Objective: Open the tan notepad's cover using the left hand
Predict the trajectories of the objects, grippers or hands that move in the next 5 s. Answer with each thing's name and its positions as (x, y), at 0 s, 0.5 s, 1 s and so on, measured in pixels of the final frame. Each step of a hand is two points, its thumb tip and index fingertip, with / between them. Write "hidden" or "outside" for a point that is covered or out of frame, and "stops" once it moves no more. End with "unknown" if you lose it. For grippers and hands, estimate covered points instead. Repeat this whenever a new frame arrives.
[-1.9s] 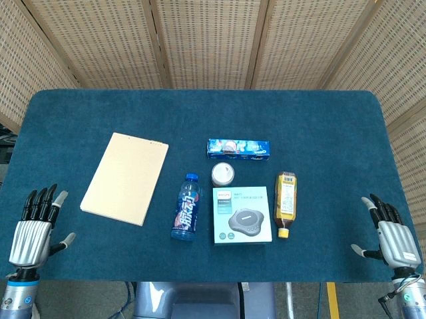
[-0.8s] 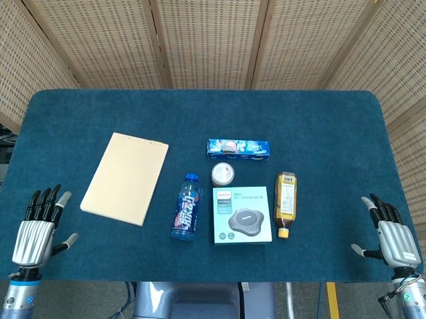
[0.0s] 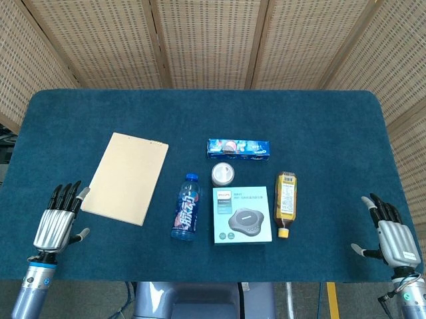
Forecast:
tan notepad: (126, 178) (126, 178) (126, 178) (126, 178) (126, 178) (126, 178) (126, 177) (128, 171) (130, 163) (131, 160) (132, 156)
left robot hand: (89, 229)/(89, 188) (102, 219)/(107, 186) (110, 221)/(117, 190) (112, 221)/(119, 190) (114, 218)/(121, 188) (116, 217)/(122, 188) (116, 215)/(121, 186) (117, 209)/(123, 181) (120, 200)/(126, 174) (122, 194)/(128, 169) (124, 188)/(130, 164)

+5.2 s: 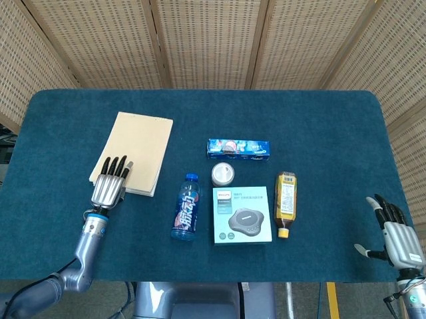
tan notepad: (133, 154) (133, 150) (134, 145) (134, 143) (132, 144) (131, 147) (129, 157) (126, 173) (124, 188) (123, 203) (122, 214)
left robot hand: (125, 185)/(132, 162) (124, 181)/(130, 157) (127, 173)/(132, 149) (126, 164)/(130, 142) (124, 158)/(125, 142) (123, 161)/(124, 146) (120, 174)/(122, 160) (117, 194)/(119, 180) (115, 212)/(118, 198) (113, 228)/(116, 214) (111, 239)/(114, 225)

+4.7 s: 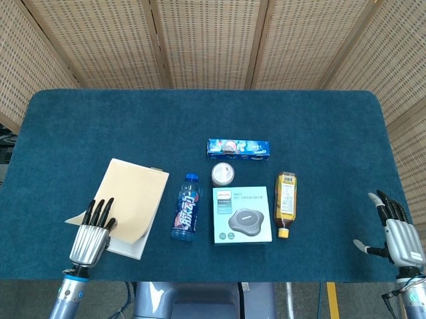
tan notepad: (122, 209) (121, 218) (119, 225) (117, 221) (117, 219) (118, 215) (119, 210) (121, 204) (124, 197) (127, 192) (130, 190)
left robot hand: (112, 234)/(114, 220) (110, 242)/(113, 228) (106, 242)/(110, 227) (96, 205)/(99, 188) (102, 182)/(104, 166) (107, 170)/(111, 155) (114, 155)/(117, 141) (121, 141)/(124, 127) (130, 131)/(134, 118) (139, 125)/(143, 112) (147, 124)/(151, 110)

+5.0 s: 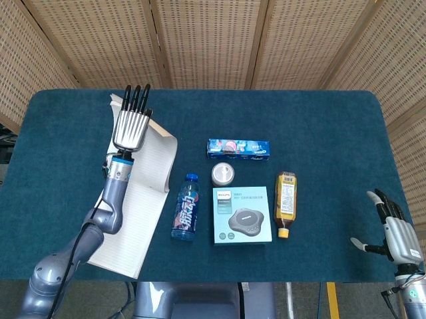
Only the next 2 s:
left robot hand: (147, 124)/(151, 110) (146, 132)/(152, 102) (140, 134)/(144, 101) (134, 154)/(131, 116) (104, 209)/(102, 168)

